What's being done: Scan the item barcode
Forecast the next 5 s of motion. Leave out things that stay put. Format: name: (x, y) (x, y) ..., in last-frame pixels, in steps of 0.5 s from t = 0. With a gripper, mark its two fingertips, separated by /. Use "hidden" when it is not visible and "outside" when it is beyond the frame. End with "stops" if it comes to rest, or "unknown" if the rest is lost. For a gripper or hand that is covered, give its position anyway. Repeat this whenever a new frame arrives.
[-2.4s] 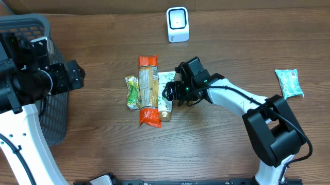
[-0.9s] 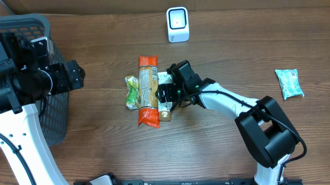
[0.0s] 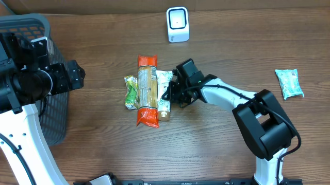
white tube with gold cap: (164, 95) (203, 96) (217, 95) (212, 97) (207, 98) (207, 98) (204, 98) (197, 98) stops
right gripper: (162, 97)/(170, 98) (197, 97)/(208, 98) (207, 103)/(216, 103) (190, 105)/(203, 104) (189, 93)/(205, 95) (202, 84)/(219, 87) (194, 97)/(211, 98) (192, 98)/(205, 100) (196, 97)/(211, 104) (197, 96)/(212, 104) (198, 99)/(214, 106)

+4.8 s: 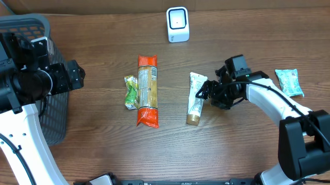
white tube with gold cap: (196, 98) (196, 98) (196, 98) (191, 97) (185, 94) (184, 90) (184, 90) (184, 90) (189, 88) (204, 82) (211, 82)
right gripper: (196, 96)/(212, 103) (201, 104)/(216, 111) (214, 109)/(229, 117) (198, 109)/(214, 116) (179, 99)/(196, 107) (173, 88)/(187, 94) (173, 91)/(185, 96) (173, 91)/(183, 95) (176, 88)/(186, 92) (187, 80)/(202, 86) (208, 65)/(222, 70)

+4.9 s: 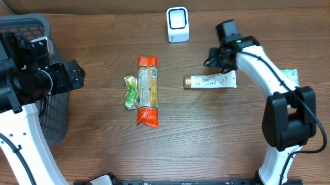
white tube with gold cap: (211, 81) (210, 87) (210, 92) (206, 95) (201, 98) (197, 100) (197, 100) (197, 100) (193, 99) (189, 95) (188, 90)
right gripper: (207, 63)/(222, 68) (211, 72)/(225, 77) (216, 82)/(228, 87) (217, 80)/(228, 85) (217, 75)/(226, 80) (215, 75)/(224, 80) (206, 93)/(221, 97) (199, 100)/(214, 103) (191, 102)/(205, 105) (188, 101)/(198, 104) (188, 96)/(196, 100)

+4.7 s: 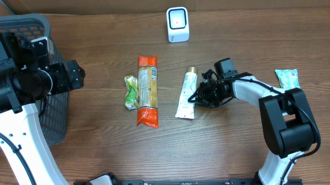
white tube with gold cap: (188, 94) (188, 88) (186, 86) (186, 86) (187, 88) (199, 85) (201, 72) (200, 70) (206, 69) (212, 48) (202, 24)
right gripper: (188, 100)/(196, 103) (188, 94)/(196, 98) (180, 89)/(192, 96) (181, 90)/(192, 96) (186, 93)/(193, 96) (197, 91)/(202, 95) (201, 83)/(202, 86) (200, 82)/(201, 85) (203, 79)/(205, 82) (210, 59)/(213, 61) (198, 33)/(202, 34)

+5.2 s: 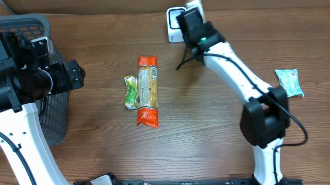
white tube with gold cap: (196, 14) (193, 16) (192, 16) (194, 17) (189, 28) (218, 44) (247, 59) (276, 74) stops
teal wipes packet: (289, 84) (289, 84) (289, 84) (289, 84) (289, 84) (290, 85) (292, 87) (293, 89) stops
right gripper: (192, 22)/(196, 22) (193, 22)/(197, 23) (196, 21)/(200, 23) (198, 22)/(201, 24) (192, 31)/(195, 33) (216, 44)/(220, 49) (240, 57)/(245, 65) (263, 69)/(269, 81) (239, 56)/(250, 63) (178, 70)/(188, 77) (145, 90)/(160, 97)

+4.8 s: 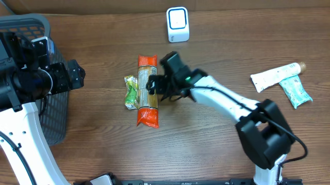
spaghetti pack with orange ends: (147, 91) (147, 91) (147, 91) (149, 91) (153, 91) (157, 91) (159, 91) (159, 91) (157, 92) (152, 94) (162, 94)
right gripper: (147, 86)/(161, 94) (142, 96)/(159, 101) (140, 97)/(158, 101) (152, 96)/(160, 99) (150, 98)/(163, 99) (148, 101)/(167, 100) (150, 100)/(171, 99) (160, 95)/(177, 96) (164, 95)/(181, 97) (153, 101)/(164, 104) (163, 100)/(172, 103)

